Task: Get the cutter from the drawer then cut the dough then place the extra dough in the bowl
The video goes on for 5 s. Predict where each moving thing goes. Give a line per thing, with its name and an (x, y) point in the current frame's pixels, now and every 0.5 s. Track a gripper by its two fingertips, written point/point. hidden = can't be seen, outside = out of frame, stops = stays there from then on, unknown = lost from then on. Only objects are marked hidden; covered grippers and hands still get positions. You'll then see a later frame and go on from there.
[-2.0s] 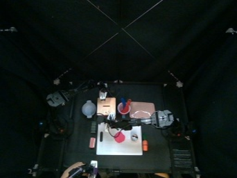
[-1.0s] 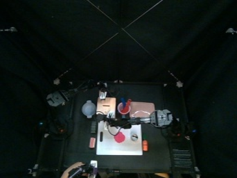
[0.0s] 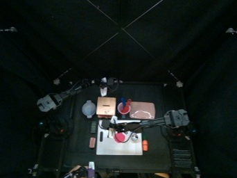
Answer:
robot's left gripper: (114, 91)/(114, 92) (114, 96)/(114, 97) (116, 109)/(116, 110) (112, 119)/(112, 120) (110, 124)/(111, 125) (109, 127)/(109, 129) (109, 125)/(109, 127) (109, 124)/(109, 125) (108, 124)/(108, 126) (107, 124)/(107, 125) (106, 124)/(106, 125)
robot's right gripper: (101, 128)/(101, 127) (115, 128)/(115, 127) (126, 124)/(126, 124) (133, 121)/(133, 121) (134, 121)/(134, 121) (135, 127)/(135, 126) (139, 133)/(140, 125) (136, 139)/(137, 133) (133, 141)/(134, 133) stops

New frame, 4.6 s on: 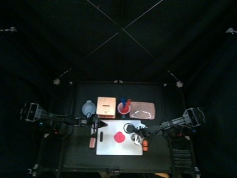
metal cookie cutter: (134, 137) (134, 137) (134, 137) (128, 137) (123, 137) (120, 136) stops
robot's right gripper: (132, 141)/(134, 133) (131, 141)/(133, 133) (132, 138)/(133, 134) (127, 138)/(128, 135) (119, 138)/(119, 135) (117, 138)/(118, 134) (117, 138)/(117, 135) (117, 139)/(117, 135) (115, 140)/(117, 132) (112, 139)/(113, 130) (118, 139)/(117, 130)

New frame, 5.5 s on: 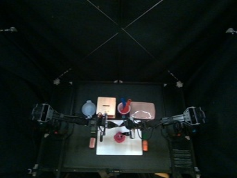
robot's left gripper: (115, 126)/(115, 128) (114, 128)/(114, 129) (111, 128)/(110, 134) (114, 134)/(113, 143) (116, 132)/(115, 141) (119, 130)/(118, 139) (118, 131)/(117, 139) (118, 131)/(117, 139) (118, 133)/(117, 139) stops
robot's right gripper: (121, 136)/(119, 127) (123, 135)/(122, 127) (125, 135)/(124, 126) (125, 140)/(125, 132) (123, 142)/(123, 134) (123, 142)/(123, 134) (121, 141)/(122, 133) (121, 140)/(121, 136) stops

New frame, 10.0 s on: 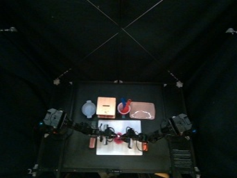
robot's left gripper: (116, 137)/(115, 141) (114, 138)/(113, 142) (114, 138)/(113, 141) (114, 137)/(113, 142) (114, 135)/(113, 143) (113, 133)/(112, 140) (111, 134)/(111, 139) (112, 138)/(112, 140) stops
robot's right gripper: (120, 140)/(120, 137) (120, 139)/(120, 137) (119, 140)/(119, 137) (119, 140)/(120, 136) (118, 142)/(119, 134) (117, 143)/(117, 135) (116, 143)/(115, 134) (116, 141)/(115, 133) (116, 141)/(116, 133) (116, 140)/(116, 134) (116, 138)/(115, 136)

